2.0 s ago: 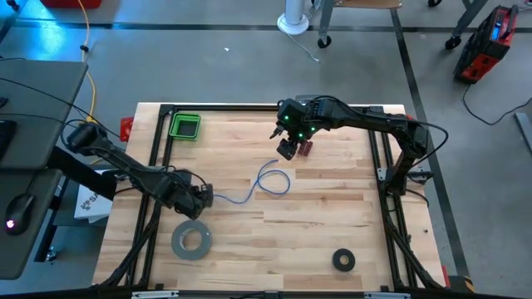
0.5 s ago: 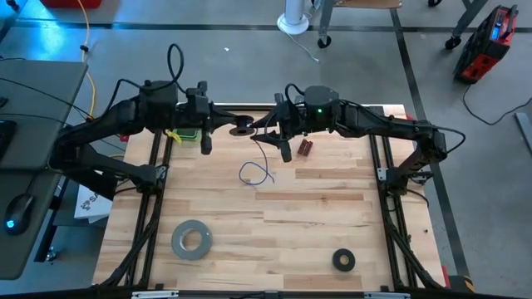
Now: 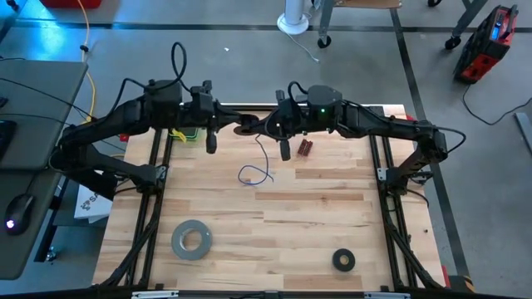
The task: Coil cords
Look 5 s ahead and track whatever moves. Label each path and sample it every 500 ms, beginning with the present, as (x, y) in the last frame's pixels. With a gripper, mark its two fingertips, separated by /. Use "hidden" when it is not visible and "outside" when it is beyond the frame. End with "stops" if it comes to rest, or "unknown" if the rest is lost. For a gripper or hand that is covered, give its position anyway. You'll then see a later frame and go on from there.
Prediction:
black spool: (246, 125) (242, 116) (240, 113) (239, 113) (238, 113) (201, 78) (190, 49) stops
blue cord: (257, 166) (253, 164) (253, 162) (256, 174) (257, 177) (254, 145) (222, 110) (238, 118) (233, 115) (223, 110) (233, 115)
robot's left gripper: (241, 115)/(241, 116) (212, 102)/(215, 111) (228, 108)/(230, 123) (233, 114)/(234, 122) (230, 116)/(230, 117) (197, 84)/(197, 84) (179, 53)/(179, 53) (185, 53)/(185, 53) (181, 50)/(181, 50) stops
robot's right gripper: (249, 131)/(249, 130) (250, 116)/(250, 116) (244, 115)/(244, 115) (244, 114)/(244, 114) (245, 113)/(245, 111) (251, 106)/(252, 93) (240, 120)/(237, 105) (240, 115)/(238, 99) (237, 112)/(237, 99) (232, 107)/(233, 98) (231, 110)/(232, 102)

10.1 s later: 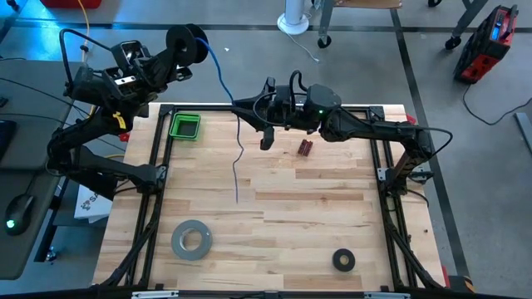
black spool: (187, 45) (187, 45) (187, 45) (188, 45) (189, 45) (189, 45) (189, 45) (191, 46) (195, 50) (203, 70) (212, 90)
robot's left gripper: (178, 48)/(178, 48) (178, 49)/(178, 49) (178, 48)/(178, 48) (179, 48)/(179, 48) (179, 48)/(179, 48) (179, 48)/(179, 48) (180, 49)/(180, 49) (180, 49)/(180, 49) (196, 54)/(196, 54) (218, 72)/(218, 72) (225, 98)/(225, 98)
robot's right gripper: (232, 109)/(233, 103) (236, 107)/(236, 103) (236, 109)/(236, 101) (236, 110)/(236, 101) (235, 110)/(236, 101) (235, 110)/(236, 101) (235, 110)/(236, 102) (234, 109)/(235, 102) (231, 111)/(231, 111) (228, 112)/(228, 112) (233, 92)/(233, 92)

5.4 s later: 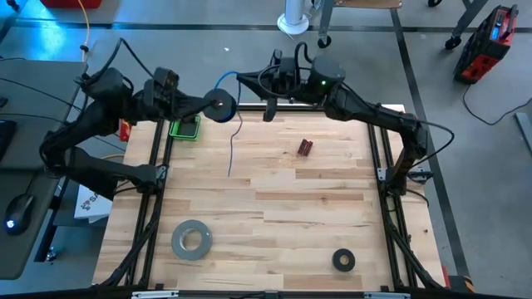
black spool: (219, 105) (212, 94) (203, 78) (202, 72) (203, 70) (205, 70) (210, 72) (205, 65) (200, 59) (196, 58) (202, 65)
blue cord: (234, 114) (241, 109) (242, 107) (241, 104) (242, 101) (241, 103) (239, 114) (237, 106) (237, 101) (237, 99) (238, 106)
robot's left gripper: (211, 103)/(211, 103) (205, 94)/(205, 94) (195, 78)/(195, 78) (195, 75)/(195, 75) (196, 73)/(196, 73) (196, 75)/(196, 75) (201, 77)/(201, 77) (196, 68)/(196, 68) (191, 61)/(191, 61) (183, 57)/(183, 58) (178, 58)/(178, 58)
robot's right gripper: (238, 77)/(238, 77) (242, 74)/(242, 74) (243, 76)/(243, 76) (243, 76)/(243, 76) (245, 71)/(245, 71) (244, 76)/(244, 76) (240, 89)/(240, 89) (240, 86)/(240, 86) (238, 87)/(238, 87) (238, 89)/(238, 87) (242, 96)/(243, 88)

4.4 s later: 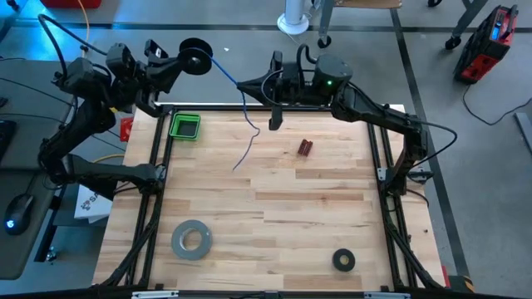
black spool: (195, 56) (201, 64) (207, 71) (210, 77) (207, 74) (214, 67) stops
blue cord: (237, 98) (238, 105) (239, 112) (239, 117) (232, 118) (242, 114) (239, 111) (238, 108) (245, 111) (240, 109) (243, 113)
robot's left gripper: (185, 58)/(185, 59) (179, 57)/(179, 58) (187, 66)/(187, 66) (191, 73)/(191, 73) (189, 73)/(189, 73) (202, 68)/(202, 68) stops
robot's right gripper: (238, 87)/(238, 87) (238, 95)/(239, 87) (261, 95)/(263, 86) (274, 113)/(275, 106) (245, 114)/(244, 108) (246, 121)/(245, 114) (246, 121)/(245, 114) (245, 123)/(244, 116) stops

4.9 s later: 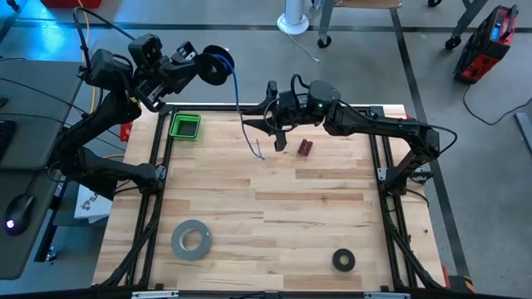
black spool: (215, 66) (216, 69) (223, 70) (210, 66) (212, 66) (212, 66) (212, 66) (212, 66) (221, 65) (243, 78) (258, 96)
blue cord: (243, 112) (242, 117) (249, 117) (241, 115) (240, 115) (240, 115) (240, 115) (242, 113) (242, 117) (249, 126) (254, 130)
robot's left gripper: (203, 64)/(203, 64) (203, 68)/(203, 68) (210, 68)/(210, 68) (198, 65)/(198, 65) (199, 65)/(199, 65) (199, 65)/(199, 65) (199, 65)/(199, 65) (199, 65)/(199, 65) (206, 61)/(206, 62) (233, 70)/(233, 70) (248, 94)/(248, 94)
robot's right gripper: (242, 122)/(241, 115) (242, 120)/(241, 113) (240, 127)/(240, 119) (241, 125)/(240, 118) (241, 124)/(240, 117) (240, 123)/(240, 115) (240, 122)/(240, 114) (241, 124)/(240, 117) (239, 127)/(239, 127) (238, 128)/(238, 128) (239, 121)/(239, 121)

